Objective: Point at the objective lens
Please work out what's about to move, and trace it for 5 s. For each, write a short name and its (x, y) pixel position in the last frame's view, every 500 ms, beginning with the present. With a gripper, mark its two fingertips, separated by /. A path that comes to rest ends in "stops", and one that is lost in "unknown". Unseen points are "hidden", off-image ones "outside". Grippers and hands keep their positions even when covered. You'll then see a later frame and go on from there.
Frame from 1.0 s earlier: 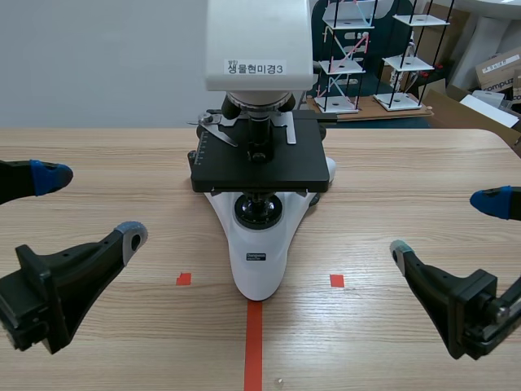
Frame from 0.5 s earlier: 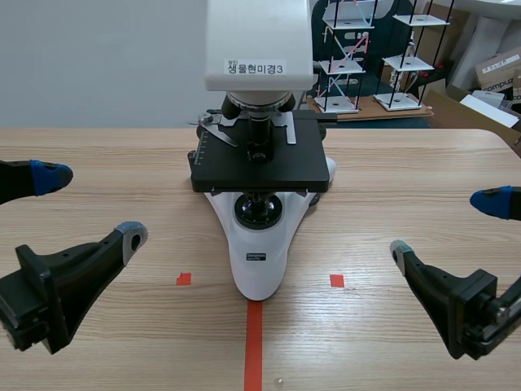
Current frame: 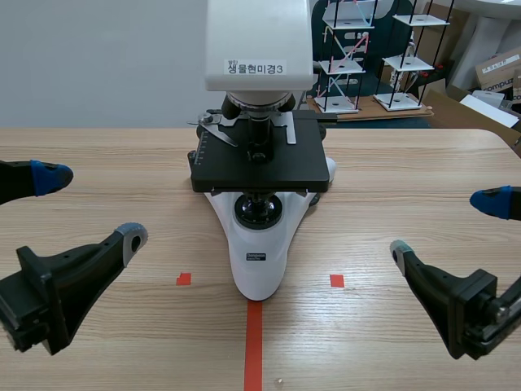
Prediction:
robot's left gripper: (68, 180)/(134, 226) (69, 183)/(134, 229) (66, 170)/(132, 214) (132, 183)/(132, 183) (168, 153)/(168, 153) (195, 140)/(195, 140) (219, 137)/(219, 137) (228, 135)/(228, 135) stops

